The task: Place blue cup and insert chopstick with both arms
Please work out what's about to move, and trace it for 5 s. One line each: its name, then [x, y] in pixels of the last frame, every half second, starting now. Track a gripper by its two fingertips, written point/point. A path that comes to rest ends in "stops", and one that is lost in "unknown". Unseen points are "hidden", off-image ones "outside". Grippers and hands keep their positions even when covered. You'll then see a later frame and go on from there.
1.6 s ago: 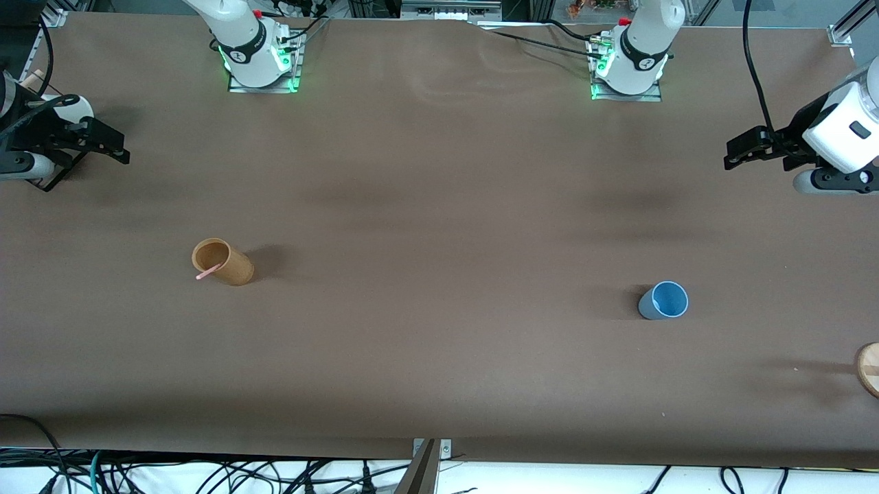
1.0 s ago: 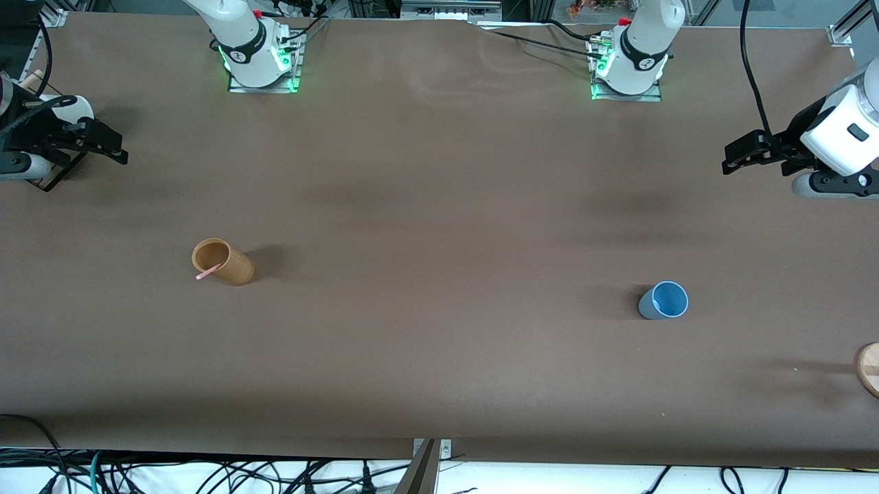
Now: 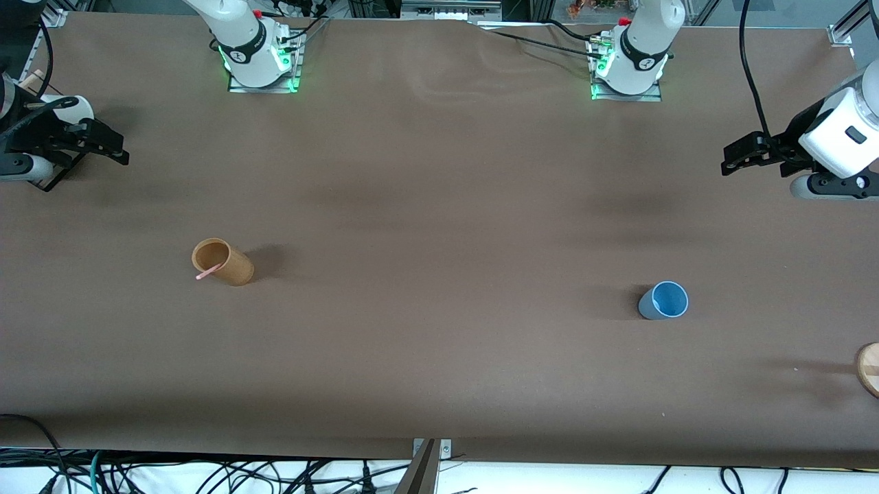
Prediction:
blue cup: [663, 301] [663, 301] [663, 301] [663, 301] [663, 301] [663, 301] [663, 301] [663, 301] [646, 297] [602, 288] [557, 279]
robot's left gripper: [725, 169]/[779, 171] [725, 170]/[779, 172] [716, 187]/[768, 188] [698, 224]/[745, 225] [678, 272]/[721, 275] [682, 298]/[722, 302] [674, 308]/[712, 313] [668, 307]/[706, 313] [670, 305]/[684, 308] [672, 305]/[674, 305] [593, 291]/[595, 292]
robot's right gripper: [71, 163]/[124, 160] [78, 166]/[130, 163] [78, 166]/[130, 163] [79, 167]/[131, 164] [84, 172]/[135, 169] [84, 172]/[135, 169] [84, 173]/[135, 170] [112, 209]/[162, 205] [171, 274]/[216, 265] [192, 274]/[227, 266] [202, 275]/[214, 272]

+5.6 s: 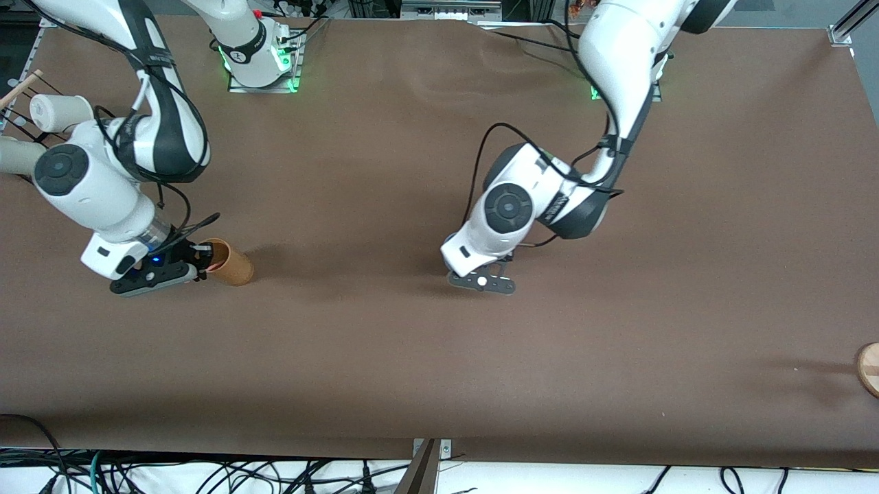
pink chopstick: [210, 268] [175, 253] [177, 224] [216, 218] [262, 217] [330, 229] [397, 242] [425, 256] [423, 263] stops
robot's left gripper: [475, 256]/[477, 256] [446, 255]/[448, 255] [435, 256]/[456, 258] [439, 242]/[482, 243] [516, 251]/[565, 245] [640, 243]/[693, 243] [734, 212]/[787, 212] [745, 186]/[798, 183] [736, 180]/[789, 182] stops
robot's right gripper: [197, 277]/[201, 276] [162, 262]/[166, 261] [165, 233]/[170, 232] [198, 227]/[203, 226] [254, 222]/[259, 222] [348, 241]/[352, 242] [415, 244]/[419, 245] [409, 247]/[425, 251] [372, 229]/[417, 243] [314, 201]/[363, 212] [199, 207]/[252, 210]

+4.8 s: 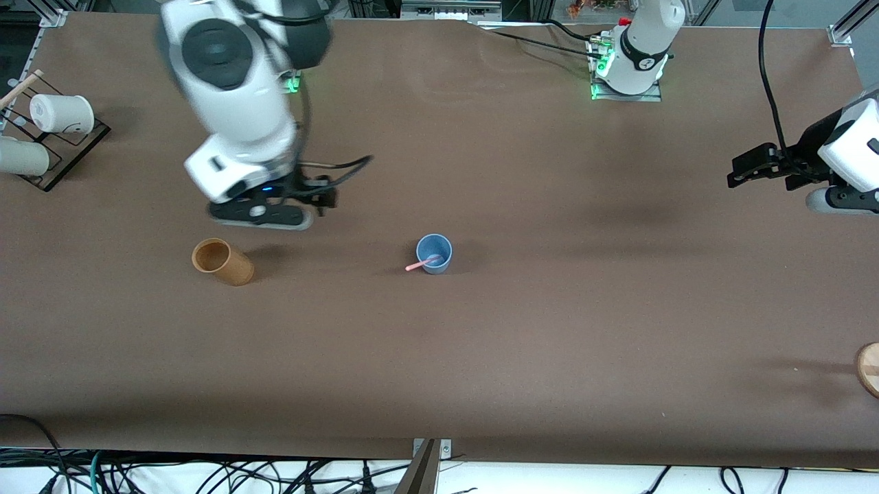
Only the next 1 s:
robot's right gripper: [265, 207]/[317, 212] [149, 204]/[200, 203] [114, 182]/[163, 178]

